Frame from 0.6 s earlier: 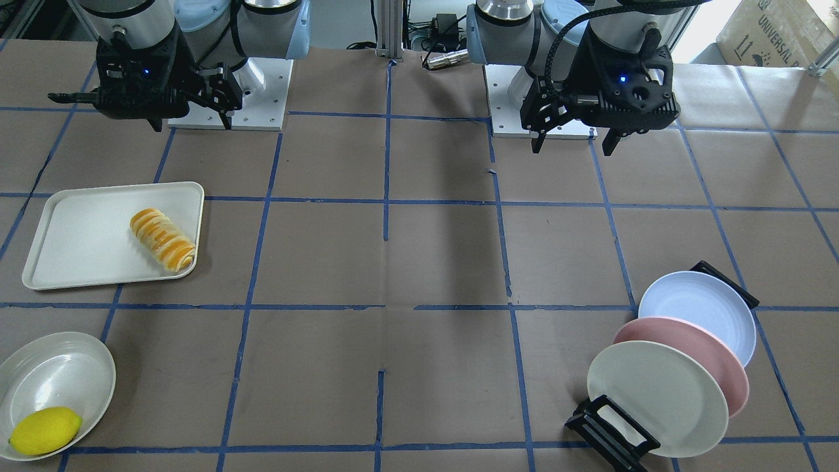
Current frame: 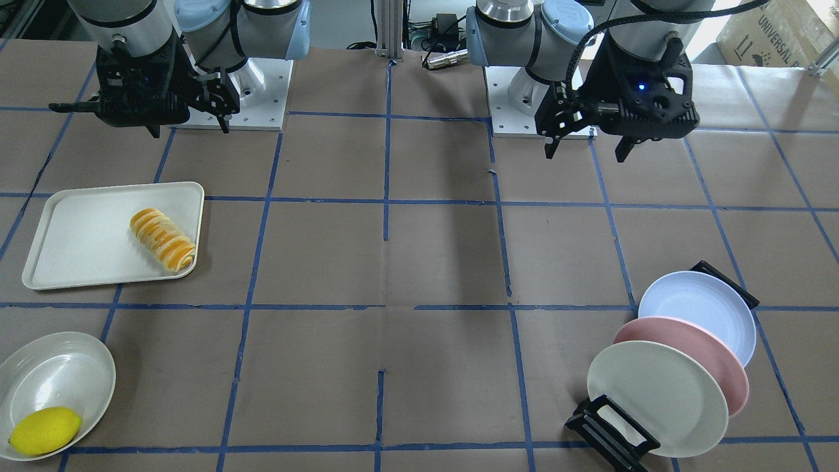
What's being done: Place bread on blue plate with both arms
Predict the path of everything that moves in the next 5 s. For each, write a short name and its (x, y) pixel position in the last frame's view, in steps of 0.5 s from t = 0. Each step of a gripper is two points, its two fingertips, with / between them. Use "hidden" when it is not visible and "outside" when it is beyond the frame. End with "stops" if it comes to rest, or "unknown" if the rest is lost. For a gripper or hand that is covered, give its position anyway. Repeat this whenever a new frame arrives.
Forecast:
striped bread roll: (163, 240) (163, 240) (163, 240) (163, 240) (163, 240) (155, 237) (144, 234) (176, 197) (213, 157) (239, 130) (240, 129)
blue plate: (697, 320) (697, 320) (697, 320) (697, 320) (697, 320) (697, 320) (697, 320) (709, 307) (721, 292) (707, 277) (629, 262)
robot's left gripper: (615, 158)/(551, 155) (716, 187)/(656, 181) (794, 246)/(744, 237) (810, 306)/(767, 295) (769, 320)/(741, 311) (744, 324)/(722, 318) (736, 322)/(726, 320) (744, 323)/(742, 323) (765, 314)/(763, 313) (776, 270)/(774, 269) (733, 213)/(731, 212)
robot's right gripper: (224, 133)/(161, 137) (200, 177)/(142, 184) (193, 208)/(139, 225) (182, 231)/(131, 249) (190, 247)/(142, 265) (190, 247)/(163, 258) (163, 243)/(157, 245) (143, 186)/(137, 187) (216, 141)/(210, 142) (252, 132)/(246, 132) (254, 132)/(247, 133)

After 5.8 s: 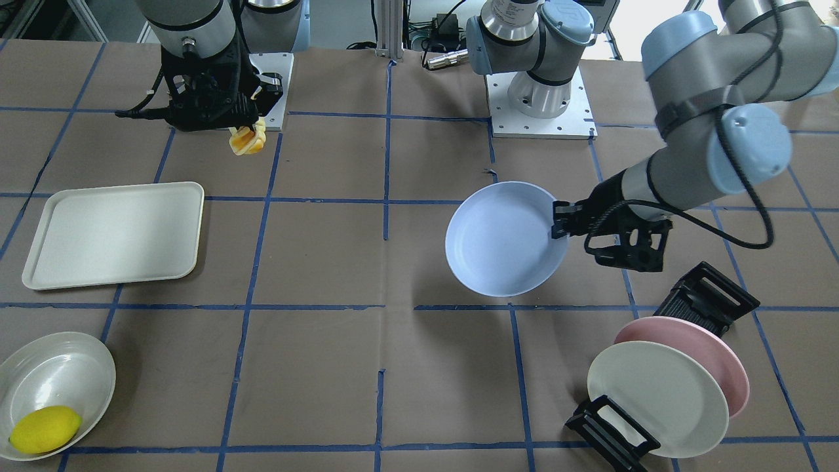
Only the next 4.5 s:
striped bread roll: (241, 128) (252, 147) (262, 166) (287, 197) (333, 249) (367, 289) (376, 308) (380, 315) stops
blue plate: (506, 239) (460, 259) (414, 280) (386, 293) stops
robot's left gripper: (558, 234)/(555, 233) (467, 266)/(464, 265) (442, 283)/(439, 282) (446, 286)/(425, 282) (512, 277)/(465, 271) (579, 228)/(525, 227) (612, 187)/(550, 185) (621, 162)/(556, 155) (627, 169)/(562, 169) (628, 158)/(564, 158)
robot's right gripper: (252, 131)/(246, 132) (252, 131)/(246, 132) (258, 143)/(251, 144) (301, 203)/(295, 204) (348, 274)/(343, 276) (384, 306)/(379, 307) (408, 321)/(378, 331) (385, 313)/(333, 327) (266, 255)/(201, 263) (195, 161)/(128, 163)

